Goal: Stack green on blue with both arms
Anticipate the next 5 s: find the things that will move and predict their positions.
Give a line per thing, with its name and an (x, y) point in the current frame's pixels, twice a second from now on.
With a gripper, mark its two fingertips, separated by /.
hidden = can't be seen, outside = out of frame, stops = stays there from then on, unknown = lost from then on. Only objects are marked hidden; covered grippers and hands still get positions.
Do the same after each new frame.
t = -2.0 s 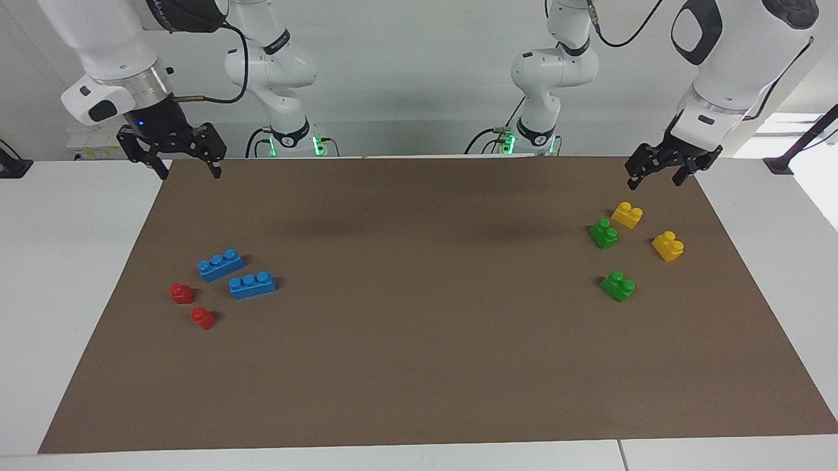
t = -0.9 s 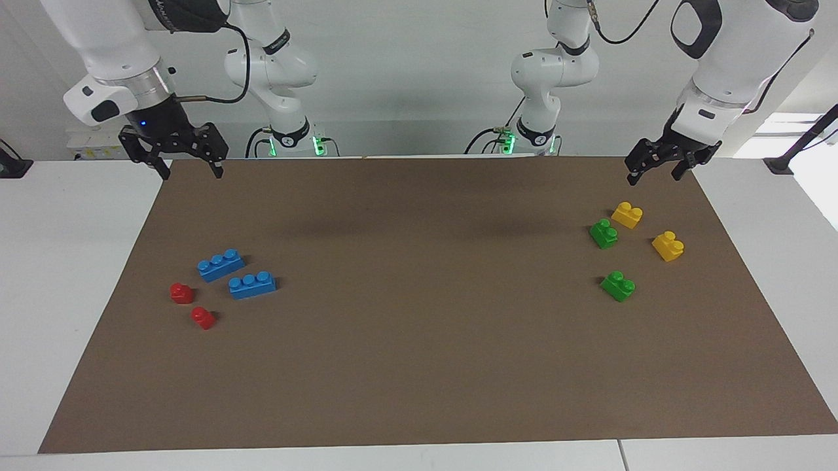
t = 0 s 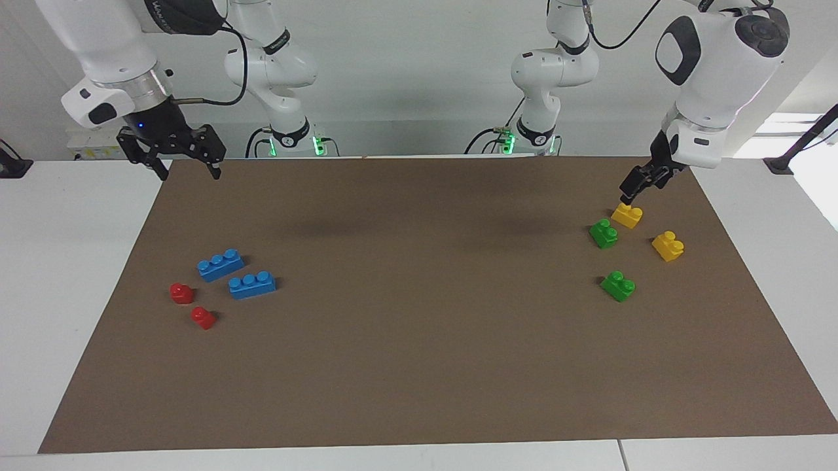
robot's left gripper: (629, 200)/(660, 185) (623, 215)/(649, 198) (622, 243)/(646, 224) (627, 269)/(647, 250) (632, 291)/(646, 268) (629, 302)/(641, 277) (627, 309)/(636, 284) (623, 310)/(631, 284) stops
robot's right gripper: (167, 176)/(216, 175) (155, 177)/(203, 178) (172, 190)/(204, 204) (175, 223)/(190, 248) (196, 241)/(201, 269) (220, 250)/(225, 279) (228, 244)/(233, 275) (235, 250)/(241, 281) (230, 262)/(237, 292) (227, 267)/(234, 296) (229, 271)/(236, 300)

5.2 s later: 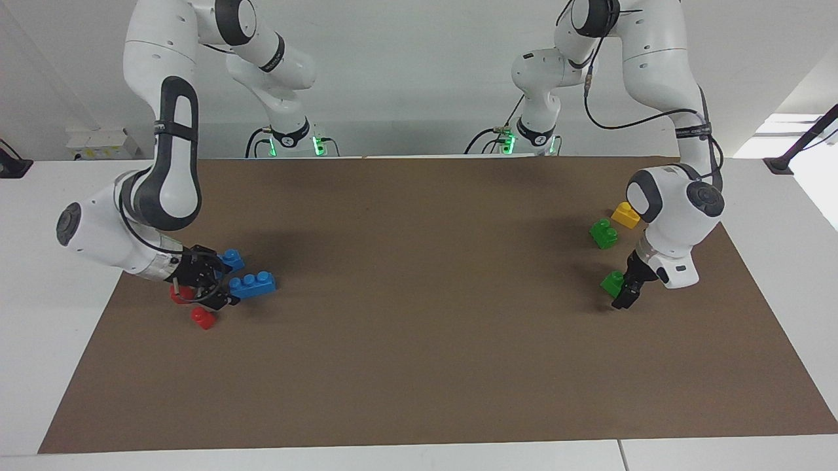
long blue brick: (251, 284) (251, 284) (251, 284) (252, 285) (253, 286) (253, 287) (257, 291) (288, 288) (366, 272) (413, 263) (417, 263)
green brick: (615, 284) (614, 284) (613, 286) (617, 281) (620, 271) (609, 252) (579, 235) (573, 232) (564, 230) (548, 228) (523, 232)
robot's left gripper: (619, 307)/(627, 283) (621, 306)/(628, 285) (622, 302)/(625, 292) (623, 302)/(627, 293) (628, 288)/(633, 278) (612, 264)/(616, 253) (589, 249)/(589, 238) (581, 246)/(581, 233) (581, 245)/(580, 232) (559, 243)/(557, 230) (519, 242)/(516, 230)
robot's right gripper: (230, 272)/(237, 301) (230, 275)/(237, 304) (230, 277)/(237, 305) (234, 281)/(239, 302) (235, 285)/(239, 300) (236, 288)/(238, 298) (242, 294)/(245, 304) (288, 282)/(289, 294) (348, 268)/(348, 281) (400, 259)/(401, 270) (402, 259)/(402, 270)

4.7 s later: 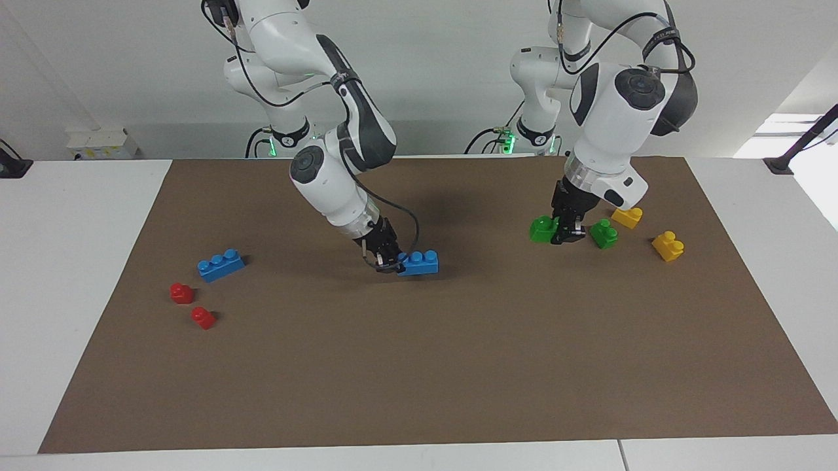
green brick: (543, 229) (505, 235) (466, 242) (438, 248) (426, 253) (421, 256) (418, 259) stops
robot's left gripper: (545, 244)/(542, 231) (505, 246)/(502, 235) (477, 256)/(474, 245) (453, 260)/(451, 249) (438, 266)/(436, 255) (432, 267)/(431, 256) (430, 269)/(428, 259) (429, 272)/(428, 261) (433, 280)/(431, 253) (437, 282)/(435, 254) (454, 285)/(455, 257)

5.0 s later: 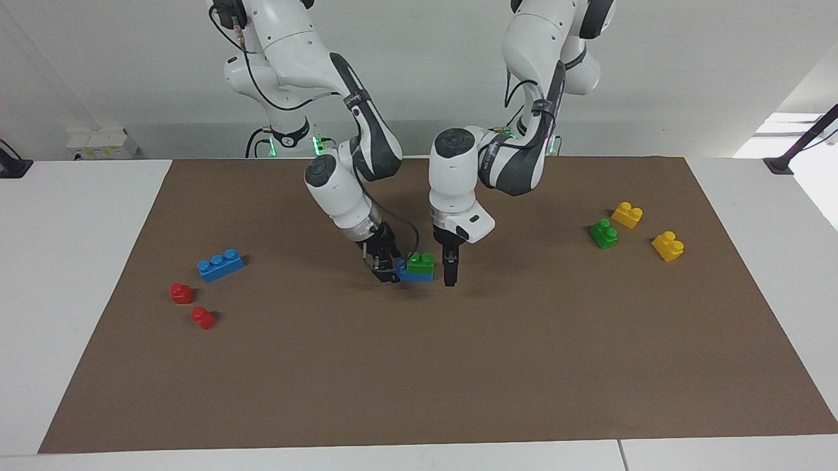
robot's left gripper: (452, 286)/(453, 257) (471, 288)/(477, 260) (497, 295)/(507, 266) (528, 300)/(541, 272) (558, 296)/(575, 270) (596, 275)/(618, 254) (619, 247)/(651, 233) (628, 217)/(664, 206) (626, 192)/(666, 186) (615, 183)/(655, 178) (623, 184)/(663, 179)
robot's right gripper: (397, 255)/(395, 282) (395, 256)/(393, 284) (363, 266)/(361, 294) (360, 259)/(359, 288) (324, 247)/(337, 268) (260, 232)/(289, 240) (209, 219)/(246, 221) (188, 204)/(231, 203) (175, 196)/(219, 193) (162, 191)/(210, 188) (159, 182)/(208, 179)

